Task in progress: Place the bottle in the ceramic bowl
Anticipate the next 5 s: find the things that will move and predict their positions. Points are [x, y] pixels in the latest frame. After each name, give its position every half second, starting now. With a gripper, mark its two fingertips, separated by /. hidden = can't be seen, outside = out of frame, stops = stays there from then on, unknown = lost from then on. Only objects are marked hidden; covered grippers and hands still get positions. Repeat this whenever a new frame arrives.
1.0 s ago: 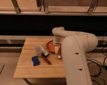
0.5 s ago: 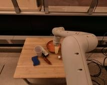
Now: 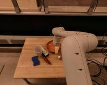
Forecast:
white-capped plastic bottle: [67, 57] [67, 57] [67, 57] [67, 57] [67, 57] [67, 57] [67, 57] [67, 57] [65, 58] [63, 57] [63, 55]
robot's right gripper: [55, 54]/[53, 47] [55, 54]/[53, 47] [56, 53]/[53, 47] [59, 52]/[58, 44] [61, 56]/[61, 48] [64, 61]/[65, 52] [65, 62]/[67, 53] [67, 62]/[69, 54] [67, 62]/[69, 55] [67, 60]/[68, 57] [68, 57]/[68, 56]

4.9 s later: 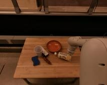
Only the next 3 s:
white-capped plastic bottle: [63, 56] [64, 50] [68, 45] [61, 42] [55, 41] stops
robot's right gripper: [67, 58]/[68, 57] [69, 52]/[69, 51] [72, 47]/[72, 46] [65, 43]/[65, 43] [59, 42]/[59, 41] [60, 44]/[59, 39] [60, 45]/[59, 38]

